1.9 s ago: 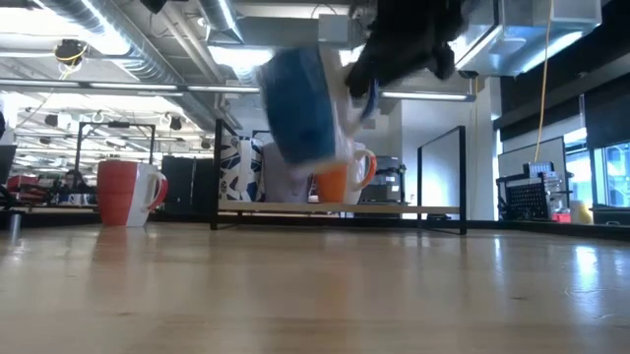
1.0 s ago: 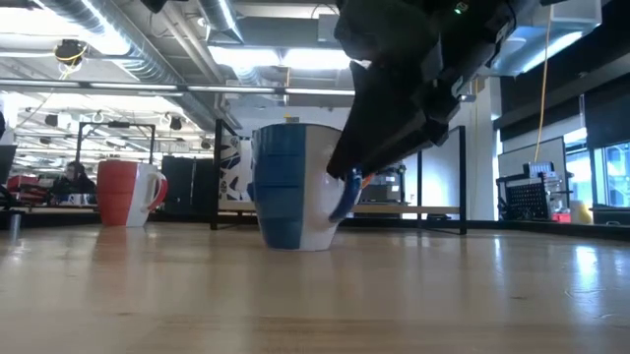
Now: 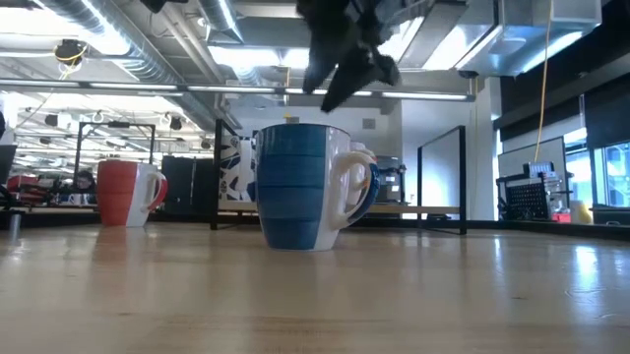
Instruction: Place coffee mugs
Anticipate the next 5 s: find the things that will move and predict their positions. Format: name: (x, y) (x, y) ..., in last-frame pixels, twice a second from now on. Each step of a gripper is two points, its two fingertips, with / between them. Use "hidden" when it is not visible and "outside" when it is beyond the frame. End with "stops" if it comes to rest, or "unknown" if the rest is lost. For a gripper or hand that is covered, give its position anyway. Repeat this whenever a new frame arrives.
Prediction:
blue and white mug: (309, 186) (309, 186) (294, 184) (324, 137) (380, 80) (397, 88) (392, 127) (387, 162) (382, 179) stops
robot's right gripper: (307, 79)/(324, 95) (299, 136)/(317, 147) (311, 151)/(312, 152) (341, 113)/(341, 113) (398, 58)/(398, 58) (410, 62)/(410, 62) (405, 106)/(405, 106) (396, 135)/(396, 135) (389, 152)/(389, 152) (389, 153)/(390, 153) (384, 152)/(388, 152)

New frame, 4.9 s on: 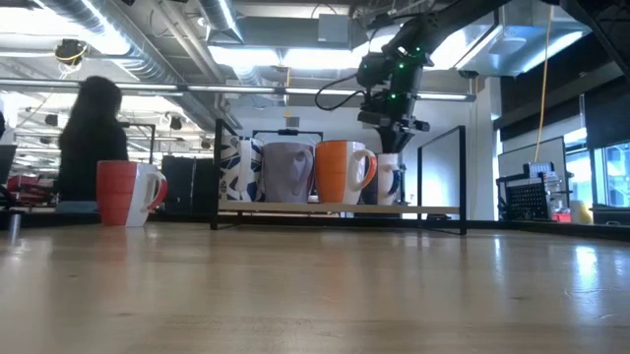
red and white mug: (128, 193) (128, 193) (128, 193) (128, 193) (128, 193) (126, 193) (122, 192) (142, 177) (200, 142) (264, 118) (340, 146)
robot's left gripper: outside outside (184, 6)/outside (195, 74)/(200, 70) (141, 132)/(144, 131) (123, 166)/(121, 168) (120, 176)/(119, 177) (124, 159)/(124, 159) (171, 94)/(170, 94) (246, 89)/(245, 88) (318, 124)/(316, 124)
robot's right gripper: (386, 152)/(388, 152) (384, 150)/(390, 150) (370, 70)/(375, 73) (380, 6)/(380, 15) (422, 28)/(422, 39) (425, 31)/(426, 42) (425, 32)/(425, 41) (424, 32)/(425, 42) outside/(452, 7) outside outside

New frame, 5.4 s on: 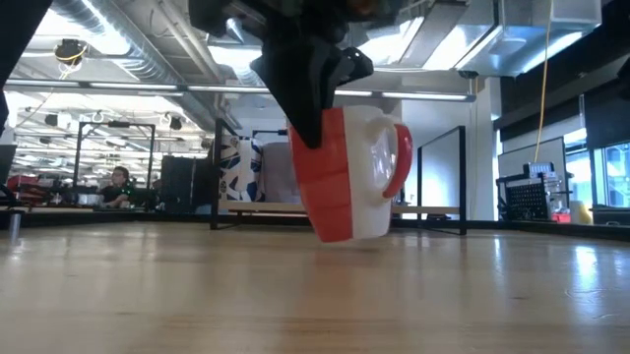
red and white mug: (348, 173) (349, 177) (350, 181) (351, 185) (351, 185) (351, 185) (366, 184) (390, 183) (398, 171) (401, 156) (405, 142)
robot's left gripper: (318, 148)/(316, 148) (317, 148)/(314, 148) (319, 157)/(315, 156) (331, 110)/(319, 108) (272, 3)/outside (176, 29)/(162, 19) (158, 39)/(144, 29) (163, 38)/(149, 29) (167, 40)/(154, 31) (176, 37)/(165, 29) (176, 37)/(165, 29)
robot's right gripper: outside outside outside outside outside/(478, 10) (379, 35)/(402, 63) (368, 130)/(397, 141) (389, 158)/(391, 158) (426, 93)/(427, 93) (419, 99)/(419, 99) (417, 119)/(417, 119)

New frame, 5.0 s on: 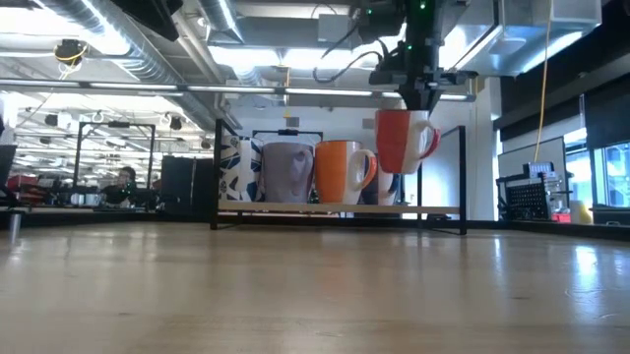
red and white mug: (405, 142) (401, 157) (397, 172) stops
robot's left gripper: (176, 37)/(165, 29) (176, 37)/(165, 28) (176, 37)/(166, 28) (180, 31)/(170, 21) (182, 29)/(172, 19) (185, 30)/(175, 22) (187, 6)/outside outside outside (153, 3)/(153, 3) outside
robot's right gripper: (417, 119)/(417, 119) (415, 139)/(416, 139) (409, 151)/(409, 151) (407, 152)/(408, 152) (403, 152)/(412, 151) (395, 122)/(404, 121) (339, 39)/(343, 45) outside outside outside (469, 14)/(469, 15)

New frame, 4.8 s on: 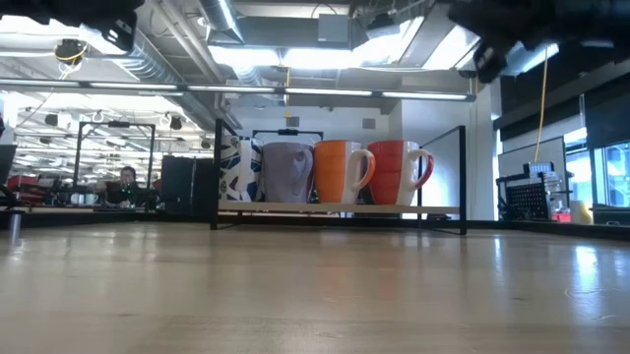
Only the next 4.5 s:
robot's left gripper: outside (131, 6)/(131, 6) (118, 1)/(118, 1) (122, 20)/(122, 20) (126, 36)/(126, 36) stops
robot's right gripper: outside (496, 30)/(496, 31) (502, 60)/(502, 60) (502, 57)/(502, 57) (520, 61)/(520, 61) stops

